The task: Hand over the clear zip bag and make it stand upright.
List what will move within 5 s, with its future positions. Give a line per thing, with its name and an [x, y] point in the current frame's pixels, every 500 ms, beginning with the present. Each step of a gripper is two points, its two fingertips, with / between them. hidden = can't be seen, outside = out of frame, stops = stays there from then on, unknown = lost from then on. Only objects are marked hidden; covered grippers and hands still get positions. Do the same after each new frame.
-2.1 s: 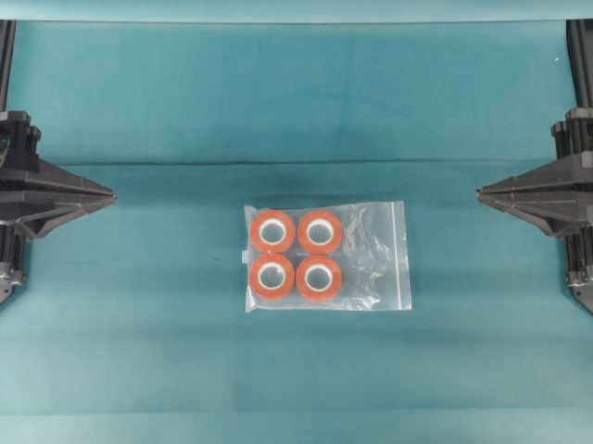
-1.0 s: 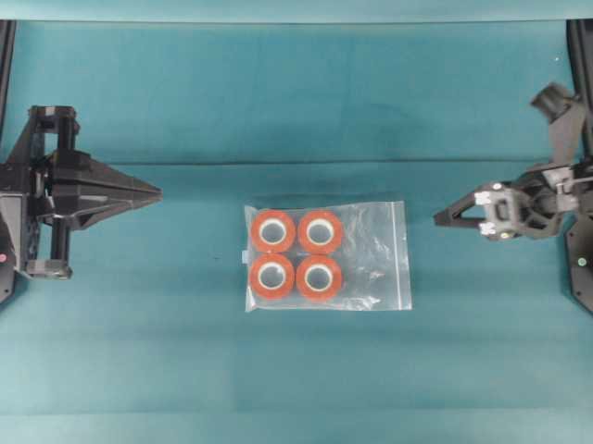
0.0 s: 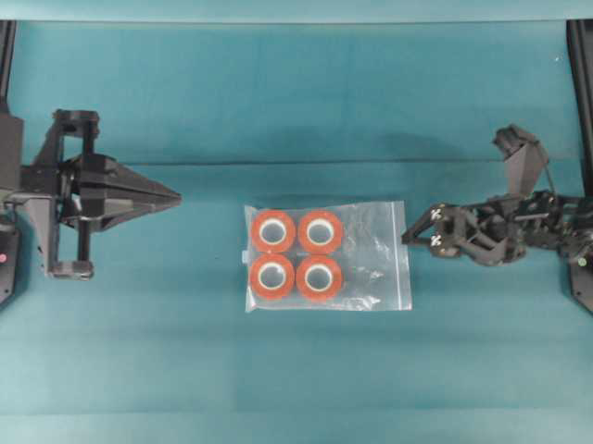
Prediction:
clear zip bag with orange tape rolls: [327, 257] [327, 257] [326, 257] [323, 257] [318, 254] [316, 246] [322, 235] [332, 216] [339, 195] [332, 206] [320, 220]
robot's left gripper: [181, 197]/[181, 197] [182, 195]/[182, 195] [181, 195]/[181, 196] [180, 194]/[180, 194] [178, 189]/[178, 189] [178, 189]/[178, 189] [173, 158]/[174, 217] [174, 155]/[174, 220] stops
robot's right gripper: [399, 235]/[434, 244] [374, 247]/[410, 254] [354, 245]/[389, 253] [373, 250]/[380, 252] [370, 248]/[372, 248] [354, 225]/[357, 224] [347, 209]/[349, 207] [350, 194]/[352, 191] [330, 178]/[332, 174] [334, 183]/[334, 179] [327, 208]/[326, 204]

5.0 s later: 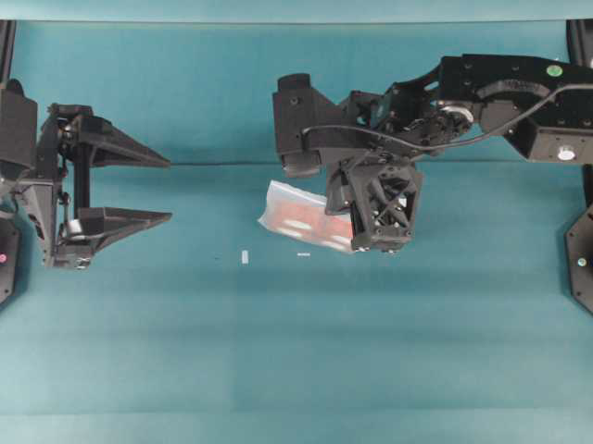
clear zip bag with orange tape rolls: [321, 220] [317, 232] [315, 241] [314, 248] [310, 241] [304, 233] stops
robot's left gripper: [175, 158]/[176, 222] [175, 156]/[176, 220] [174, 155]/[176, 219] [175, 155]/[177, 219] [178, 168]/[181, 229] [206, 190]/[211, 246] [258, 227]/[264, 281] [287, 230]/[295, 282] [304, 223]/[312, 274] [309, 237]/[311, 251] [309, 243]/[310, 258]
robot's right gripper: [327, 209]/[327, 204] [328, 226]/[327, 221] [327, 237]/[326, 233] [328, 241]/[327, 236] [311, 232]/[309, 228] [301, 220]/[300, 216] [302, 221]/[301, 216] [304, 222]/[303, 217] [306, 223]/[305, 218] [308, 224]/[307, 219] [309, 216]/[309, 211]

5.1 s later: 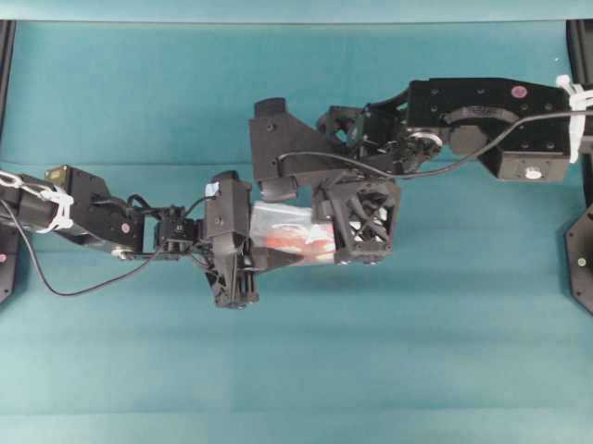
robot's right gripper: [313, 217]/[312, 212] [321, 247]/[320, 181] [351, 240]/[351, 171] [388, 240]/[387, 169] [414, 242]/[411, 171] [415, 243]/[412, 172] [415, 245]/[412, 174] [416, 247]/[412, 176] stops

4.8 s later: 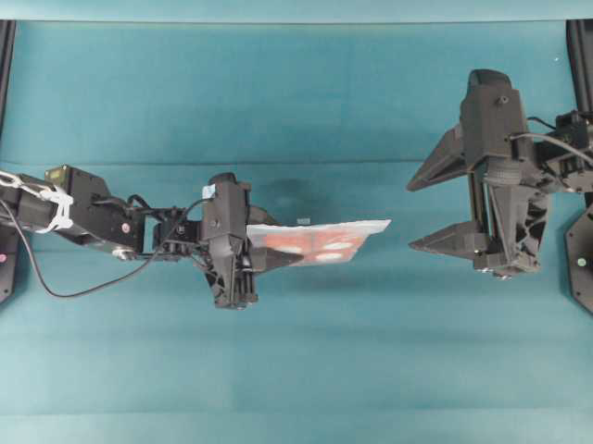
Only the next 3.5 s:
robot's right gripper: [415, 251]/[410, 180] [415, 252]/[410, 180] [414, 251]/[410, 180] [416, 252]/[411, 182] [417, 255]/[413, 185] [417, 255]/[413, 185] [420, 257]/[417, 189] [421, 259]/[418, 191]

